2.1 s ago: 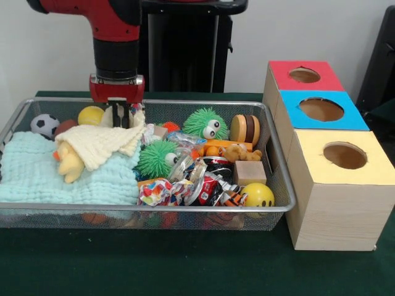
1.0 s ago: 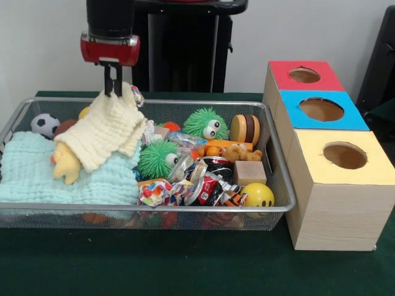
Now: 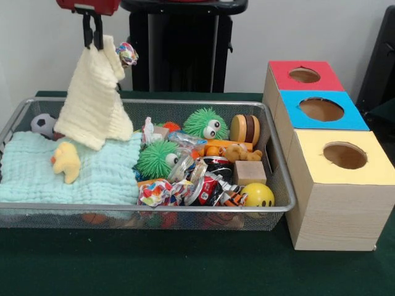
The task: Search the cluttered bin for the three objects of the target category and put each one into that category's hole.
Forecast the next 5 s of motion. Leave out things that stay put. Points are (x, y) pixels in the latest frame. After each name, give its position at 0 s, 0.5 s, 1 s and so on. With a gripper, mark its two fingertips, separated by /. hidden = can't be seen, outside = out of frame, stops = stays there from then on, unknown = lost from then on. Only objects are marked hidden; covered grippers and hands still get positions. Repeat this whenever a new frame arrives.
cream cloth: (94, 101) (99, 89) (99, 83) (100, 88) (105, 111) stops
crumpled multicoloured paper: (125, 55) (162, 101) (165, 113) stops
gripper: (90, 47)/(90, 47) (86, 33)/(86, 33) (89, 31)/(89, 31) (99, 33)/(78, 30) (101, 32)/(78, 30) (84, 51)/(60, 49) (68, 79)/(41, 78) (65, 96)/(36, 95) (75, 121)/(46, 121) (85, 147)/(58, 148) (97, 157)/(73, 160)

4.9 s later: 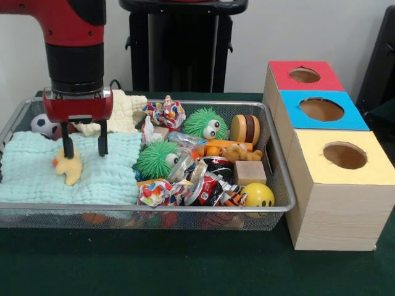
yellow plush duck: (68, 165) (69, 167) (67, 166) (66, 166) (63, 166) (50, 163) (55, 167) (68, 171) (70, 168) (74, 125) (78, 74)
mint green cloth: (69, 171) (69, 171) (69, 171) (69, 171) (69, 171) (69, 171) (69, 171) (70, 172) (70, 172) (76, 165) (79, 136)
gripper: (96, 156)/(71, 158) (96, 159)/(72, 161) (91, 158)/(67, 160) (90, 157)/(66, 159) (84, 161)/(60, 164) (57, 167)/(31, 169) (56, 179)/(30, 181) (71, 192)/(67, 193) (67, 190)/(67, 190) (68, 137)/(68, 137) (72, 92)/(72, 92)

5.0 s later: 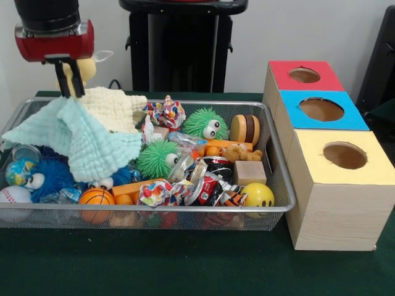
yellow plush duck: (77, 75) (91, 64) (106, 71) (115, 57) (112, 105) (115, 136) (118, 151) (117, 153) (111, 145) (100, 137) (104, 140)
mint green cloth: (78, 137) (83, 132) (91, 139) (98, 128) (98, 149) (99, 159) (100, 163) (101, 163) (100, 161) stops
green spiky ball with eyes: (158, 159) (158, 159) (158, 159) (158, 159) (158, 159) (161, 159) (166, 153) (168, 151) (166, 153) stops
gripper: (70, 96)/(70, 96) (86, 87)/(86, 87) (101, 96)/(101, 96) (110, 76)/(110, 76) (107, 127)/(107, 127) (113, 160)/(113, 160) (115, 182)/(111, 182) (129, 182)/(107, 185) (121, 169)/(98, 171) (103, 156)/(80, 157) (113, 161)/(91, 162)

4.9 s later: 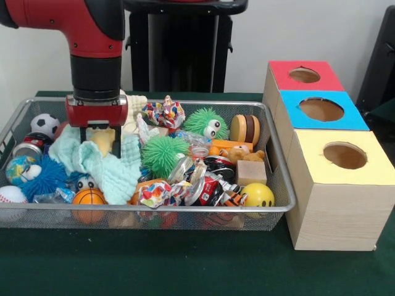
yellow plush duck: (103, 139) (107, 142) (104, 136) (104, 126) (113, 121) (121, 120) (131, 118) (139, 117) (139, 117) (139, 117) (144, 116)
gripper: (109, 159)/(87, 161) (115, 162)/(93, 164) (112, 156)/(90, 158) (111, 141)/(88, 142) (108, 133)/(96, 133) (107, 130)/(107, 130) (110, 115)/(110, 115) (122, 99)/(103, 99) (123, 98)/(101, 99) (132, 101)/(110, 102) (154, 112)/(133, 114)

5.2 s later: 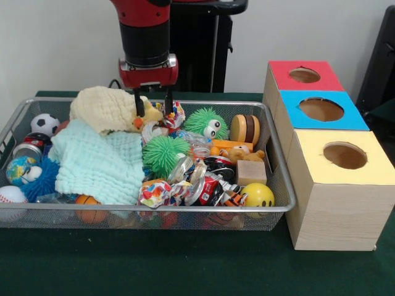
yellow plush duck: (147, 116) (152, 117) (151, 117) (153, 118) (151, 118) (152, 118) (152, 118) (156, 118) (158, 119) (157, 119) (155, 121)
gripper: (164, 114)/(143, 117) (163, 113)/(142, 116) (157, 111)/(137, 113) (145, 112)/(145, 112) (142, 110)/(142, 110) (153, 109)/(132, 111) (153, 109)/(132, 111) (157, 111)/(137, 113) (161, 113)/(142, 115) (151, 115)/(151, 115) (150, 115)/(150, 115)

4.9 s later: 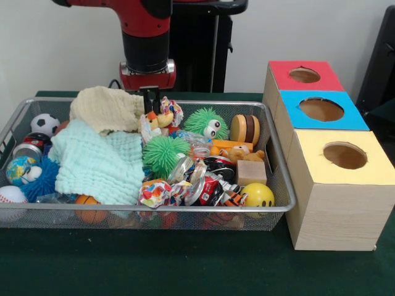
yellow plush duck: (156, 121) (154, 120) (149, 101) (146, 79) (163, 68) (201, 64) (249, 62) (286, 57) (301, 47) (280, 18) (291, 1)
gripper: (150, 115)/(150, 115) (149, 114)/(149, 114) (144, 92)/(144, 92) (140, 67)/(140, 67) (158, 58)/(158, 58) (200, 55)/(200, 55) (245, 53)/(245, 53) (283, 48)/(283, 48) (295, 38)/(295, 38) (276, 8)/(276, 8) outside

